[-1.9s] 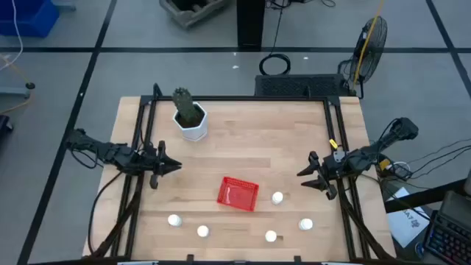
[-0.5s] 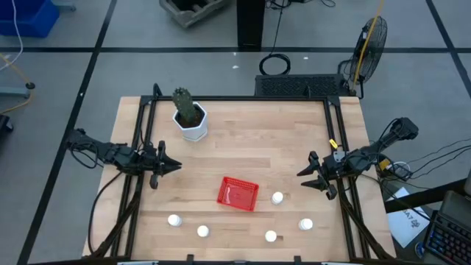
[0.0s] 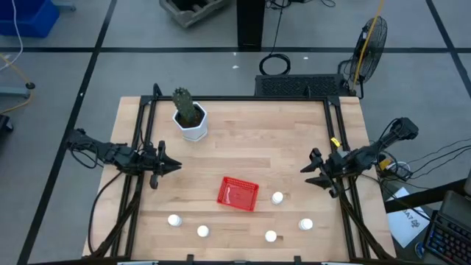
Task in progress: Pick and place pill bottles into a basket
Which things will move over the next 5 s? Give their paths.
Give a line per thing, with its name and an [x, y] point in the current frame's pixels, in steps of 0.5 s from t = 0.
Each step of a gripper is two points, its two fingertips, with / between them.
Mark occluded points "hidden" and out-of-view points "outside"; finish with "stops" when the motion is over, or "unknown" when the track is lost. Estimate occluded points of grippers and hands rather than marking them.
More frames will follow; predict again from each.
white pill bottle: [277, 198] [277, 198] [277, 198] [277, 198] [277, 198] [277, 198] [277, 198] [273, 193] [260, 189] [251, 192] [249, 195]
robot's right gripper: [304, 181]/[300, 173] [305, 177]/[301, 170] [273, 194]/[272, 183] [276, 200]/[279, 185] [275, 203]/[278, 188] [275, 204]/[278, 191] [276, 201]/[277, 194] [272, 197]/[273, 189] [259, 187]/[260, 179] [251, 195]/[251, 187] [247, 199]/[248, 191]

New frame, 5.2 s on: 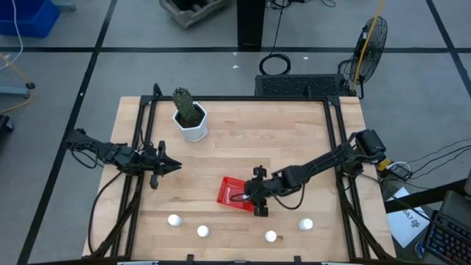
white pill bottle: [271, 236] [271, 236] [271, 236] [271, 236] [271, 236] [271, 236] [271, 236] [271, 236] [266, 229] [254, 211] [242, 193]
robot's right gripper: [247, 198]/[247, 191] [247, 200]/[248, 190] [250, 208]/[249, 196] [264, 234]/[263, 221] [269, 253]/[267, 239] [272, 245]/[271, 229] [270, 245]/[268, 228] [269, 243]/[268, 229] [269, 241]/[268, 232] [256, 225]/[255, 216] [237, 196]/[237, 187]

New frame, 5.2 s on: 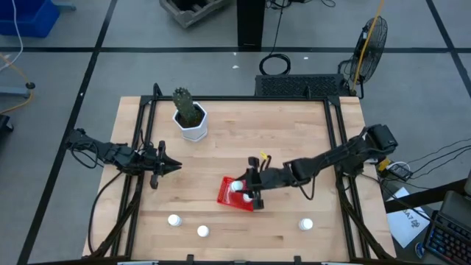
robot's right gripper: [235, 190]/[235, 181] [233, 189]/[232, 181] [233, 190]/[232, 182] [234, 191]/[234, 183] [233, 192]/[232, 183] [231, 191]/[230, 182] [231, 192]/[230, 183] [230, 192]/[230, 181] [237, 205]/[234, 191] [282, 226]/[282, 211] [300, 230]/[303, 217]

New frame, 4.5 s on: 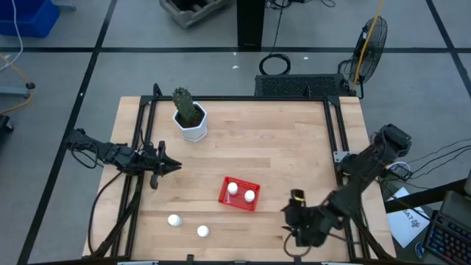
white pill bottle with pale blue label: hidden hidden hidden [305, 224] [295, 220] [268, 207] [247, 191] hidden hidden hidden hidden
robot's right gripper: [282, 226]/[282, 211] [300, 230]/[303, 217] [306, 232]/[310, 219] [306, 229]/[310, 219] [298, 221]/[300, 214] [269, 214]/[269, 205] [249, 193]/[248, 184] [243, 194]/[241, 186] [242, 198]/[240, 189] [241, 195]/[240, 187] [242, 191]/[241, 183]

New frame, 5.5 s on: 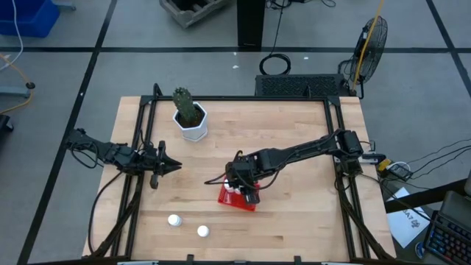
robot's left gripper: [182, 164]/[181, 167] [182, 164]/[181, 167] [182, 164]/[181, 167] [182, 164]/[181, 167] [182, 164]/[181, 167] [182, 164]/[181, 167] [182, 164]/[181, 167] [182, 164]/[181, 167] [180, 160]/[180, 162] [187, 187]/[186, 188] [204, 217]/[203, 222]
robot's right gripper: [241, 190]/[240, 182] [244, 192]/[243, 185] [243, 195]/[242, 186] [244, 196]/[242, 185] [244, 194]/[242, 183] [253, 204]/[251, 196] [273, 207]/[273, 207] [295, 197]/[294, 197] stops

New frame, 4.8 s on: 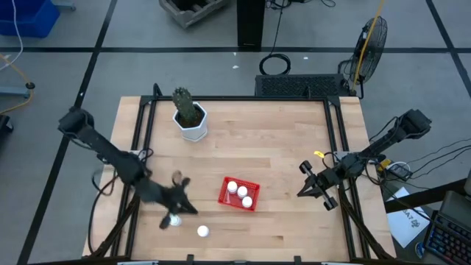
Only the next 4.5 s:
white pill bottle: [203, 231] [203, 231] [203, 231] [204, 231] [209, 228] [218, 217] [228, 196] [231, 196] stops
robot's left gripper: [198, 213]/[197, 215] [207, 214]/[206, 227] [204, 220]/[204, 237] [205, 225]/[205, 237] [212, 224]/[211, 234] [222, 211]/[220, 221] [230, 190]/[229, 199] [233, 191]/[232, 200] stops

